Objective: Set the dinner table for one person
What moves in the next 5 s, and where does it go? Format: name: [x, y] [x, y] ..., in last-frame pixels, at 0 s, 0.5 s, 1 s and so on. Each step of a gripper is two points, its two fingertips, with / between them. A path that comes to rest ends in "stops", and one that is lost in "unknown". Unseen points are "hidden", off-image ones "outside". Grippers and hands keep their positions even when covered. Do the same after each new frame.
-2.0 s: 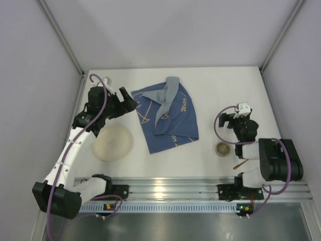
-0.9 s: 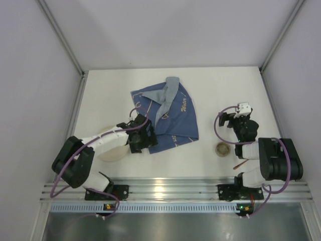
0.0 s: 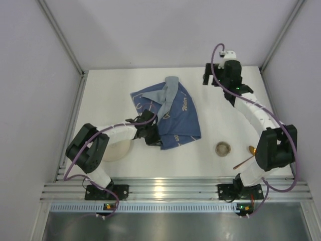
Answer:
blue cloth placemat: [170, 113] [166, 118] [163, 123] [161, 124] [162, 124] [168, 123] [170, 122] [170, 122] [170, 121] [170, 120] [173, 117]
robot's left gripper: [162, 145]/[162, 145] [152, 154]/[152, 154] [150, 155]/[150, 155] [149, 155]/[149, 155] [149, 155]/[149, 155] [149, 155]/[149, 155] [151, 153]/[151, 153] [152, 153]/[152, 153] [152, 152]/[152, 152] stops
robot's right gripper: [203, 77]/[220, 76] [156, 124]/[171, 122] [148, 143]/[164, 139] [153, 141]/[158, 140] [159, 129]/[159, 129] [211, 126]/[224, 130] [213, 127]/[231, 133] [197, 133]/[198, 133] [187, 133]/[200, 129] [190, 128]/[200, 123] [203, 119]/[212, 116]

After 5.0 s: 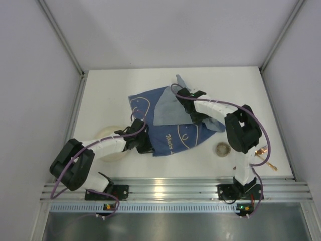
blue cloth placemat: [173, 117] [173, 117] [174, 117] [174, 117] [175, 116] [178, 115] [183, 116] [181, 117] [181, 116] [185, 104] [183, 74]
robot's left gripper: [154, 151]/[154, 151] [155, 150]/[155, 150] [156, 150]/[156, 150] [156, 149]/[156, 149] [156, 150]/[156, 150] [156, 150]/[156, 150] [152, 151]/[152, 151] [148, 151]/[148, 151] [146, 152]/[146, 152] [151, 125]/[151, 125] [144, 54]/[144, 54]
robot's right gripper: [202, 120]/[211, 117] [203, 117]/[211, 115] [201, 119]/[211, 116] [201, 121]/[205, 120] [205, 119]/[205, 119] [215, 109]/[215, 109] [232, 103]/[248, 108] [232, 127]/[246, 135] [230, 131]/[235, 134] [229, 116]/[229, 116] [235, 42]/[236, 42]

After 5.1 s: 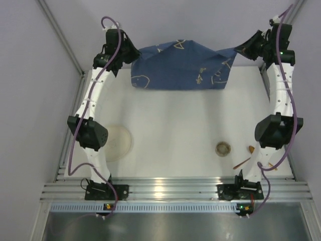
blue cloth placemat: [182, 67] [176, 105] [178, 101] [176, 65] [176, 67] [180, 63] [180, 118] [183, 119] [184, 118] [184, 118] [182, 115]
small speckled cup: [223, 149] [223, 149] [223, 149] [223, 149] [223, 149] [222, 150] [220, 158] [215, 175] stops
robot's left gripper: [140, 54]/[140, 54] [136, 119]/[136, 119] [139, 102]/[139, 102] [126, 25]/[126, 25] [137, 36]/[137, 36] [129, 56]/[129, 56] [129, 139]/[138, 130] [125, 127]/[137, 118] [139, 118]/[150, 110] [148, 109]/[160, 102] [143, 107]/[155, 101]
robot's right gripper: [235, 49]/[235, 49] [222, 122]/[222, 122] [217, 105]/[218, 105] [246, 38]/[246, 38] [237, 33]/[237, 33] [242, 54]/[242, 54] [216, 133]/[222, 147] [224, 107]/[233, 120] [218, 130]/[228, 143] [216, 102]/[224, 115] [215, 98]/[222, 110]

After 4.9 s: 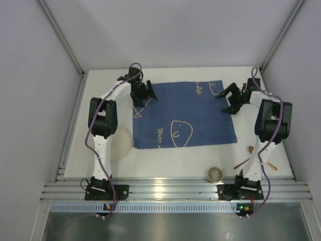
cream round plate: [112, 143] [112, 143] [112, 143] [102, 144] [132, 110] [159, 112] [179, 116] stops
small speckled cup: [215, 175] [215, 175] [215, 175] [215, 175] [215, 175] [215, 175] [215, 175] [215, 175] [214, 175] [211, 160] [212, 102]
robot's left gripper: [145, 106]/[156, 100] [127, 105]/[142, 100] [115, 140]/[131, 136] [121, 139]/[121, 139] [144, 106]/[144, 106] [191, 118]/[191, 118] [179, 110]/[195, 114] [142, 124]/[158, 124] [139, 126]/[155, 126] [140, 126]/[155, 125] [138, 139]/[151, 139]
robot's right gripper: [215, 98]/[222, 110] [216, 87]/[227, 98] [214, 112]/[226, 122] [214, 114]/[227, 123] [214, 113]/[227, 123] [218, 127]/[232, 137] [217, 140]/[231, 150] [216, 166]/[223, 170] [217, 170]/[222, 173] [217, 167]/[218, 167] [219, 100]/[220, 101]

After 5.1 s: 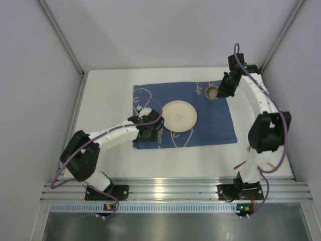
small speckled cup: [212, 93] [206, 88] stops
copper fork: [252, 157] [252, 157] [252, 157] [252, 157] [250, 156] [247, 155] [247, 145] [244, 124] [228, 124] [213, 124] [205, 123]
gold spoon: [262, 158] [262, 158] [262, 158] [262, 158] [261, 157] [258, 156] [256, 149] [254, 135] stops
robot's left gripper: [139, 139]/[151, 139] [139, 137]/[151, 136] [139, 134]/[152, 133] [144, 139]/[156, 139] [147, 141]/[158, 142] [142, 142]/[153, 142] [146, 138]/[157, 139] [149, 136]/[159, 136] [189, 121]/[202, 125] [195, 133]/[208, 140] [194, 124]/[206, 131]
robot's right gripper: [218, 96]/[218, 97] [210, 90]/[210, 90] [208, 86]/[220, 95] [258, 128]/[270, 143] [254, 147]/[264, 160] [250, 155]/[252, 159] [244, 148]/[244, 149] [248, 122]/[249, 122] [209, 115]/[210, 116] [203, 113]/[203, 113] [207, 120]/[207, 120]

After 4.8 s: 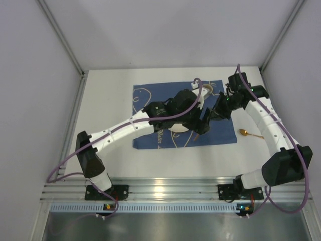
copper fork: [205, 124] [204, 121] hidden hidden hidden [152, 116] stops
gold spoon: [254, 135] [254, 135] [254, 135] [254, 135] [254, 135] [254, 135] [254, 135] [254, 135] [252, 137] [248, 139] [250, 142]
robot's left gripper: [195, 122]/[209, 129] [200, 137]/[201, 137] [184, 131]/[184, 131] [143, 130]/[143, 130] [145, 125]/[145, 125] [141, 121]/[156, 126] [141, 116]/[158, 119] [138, 125]/[154, 127] [135, 130]/[151, 132] [132, 137]/[148, 138] [128, 141]/[144, 140]
robot's right gripper: [207, 119]/[207, 119] [205, 115]/[206, 115] [199, 110]/[215, 120] [204, 112]/[219, 121] [209, 116]/[224, 126] [225, 115]/[241, 125] [247, 128]/[259, 142] [257, 121]/[268, 134] [255, 128]/[265, 141] [242, 136]/[253, 148] [248, 144]/[253, 148]

